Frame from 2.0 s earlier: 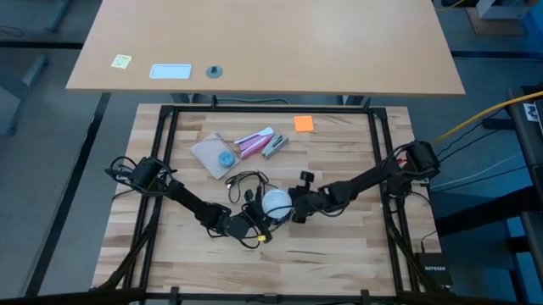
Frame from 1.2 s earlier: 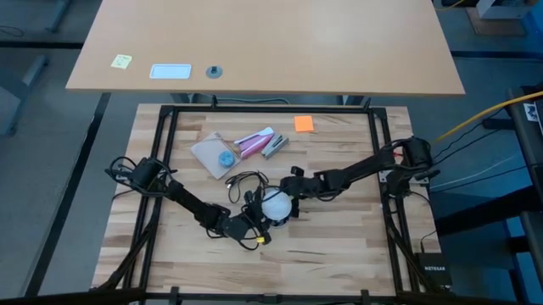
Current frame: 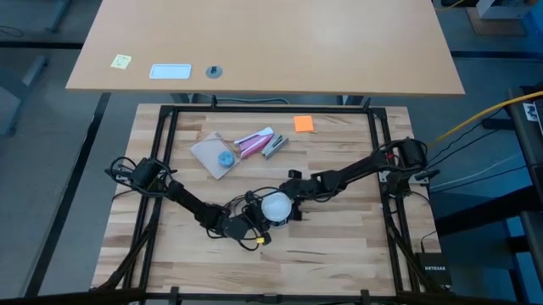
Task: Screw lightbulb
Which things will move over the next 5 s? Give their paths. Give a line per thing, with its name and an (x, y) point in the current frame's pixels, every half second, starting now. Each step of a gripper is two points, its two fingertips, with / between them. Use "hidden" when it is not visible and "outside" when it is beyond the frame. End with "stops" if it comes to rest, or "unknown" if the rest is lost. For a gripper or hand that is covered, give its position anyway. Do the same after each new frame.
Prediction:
white light bulb: (277, 207) (275, 205) (277, 206) (275, 208) (271, 203) (267, 190) (275, 177) (276, 182) (275, 183) (270, 182) (260, 182)
round chrome lamp socket: (277, 215) (281, 213) (278, 219) (281, 217) (277, 210) (274, 202) stops
black power cord: (242, 203) (248, 201) (251, 199) (255, 196) (246, 193) (249, 188) (266, 175) (273, 172) (277, 173) stops
robot's left gripper: (279, 205)/(282, 213) (279, 204)/(282, 211) (279, 202)/(283, 209) (278, 203)/(282, 210) (275, 199)/(279, 206) (269, 187)/(274, 192) (273, 182)/(278, 187) (273, 186)/(278, 192) (272, 188)/(277, 194) (273, 184)/(279, 190) (256, 183)/(263, 188)
robot's right gripper: (285, 202)/(285, 201) (295, 205)/(295, 204) (291, 218)/(291, 218) (294, 216)/(294, 216) (286, 197)/(286, 196) (281, 203)/(281, 202) (276, 208)/(276, 207) (274, 213)/(276, 205) (289, 202)/(290, 195) stops

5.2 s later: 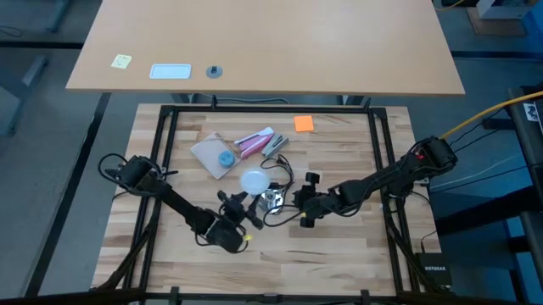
white light bulb: (255, 183) (254, 175) (259, 174) (258, 171) (257, 169) stops
robot's left gripper: (254, 187)/(261, 191) (251, 184)/(258, 187) (253, 183)/(260, 186) (253, 183)/(264, 189) (247, 178)/(254, 190) (213, 150)/(217, 166) (205, 143)/(209, 161) (226, 161)/(227, 177) (224, 155)/(227, 169) (224, 161)/(227, 175) (219, 168)/(221, 181)
robot's right gripper: (292, 201)/(293, 195) (292, 201)/(293, 195) (292, 202)/(293, 195) (292, 202)/(293, 195) (301, 194)/(302, 187) (320, 170)/(321, 161) (345, 146)/(345, 137) (340, 164)/(341, 156) (328, 188)/(328, 181) stops

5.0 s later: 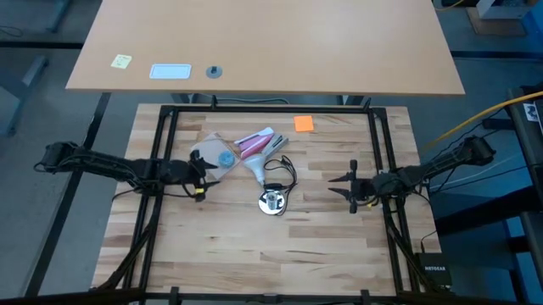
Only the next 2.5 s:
robot's left gripper: (219, 168)/(221, 181) (213, 166)/(216, 179) (209, 158)/(211, 171) stops
robot's right gripper: (328, 189)/(328, 182) (331, 186)/(331, 179) (338, 179)/(339, 171) (338, 179)/(339, 172) (337, 174)/(338, 167) (337, 174)/(338, 167)

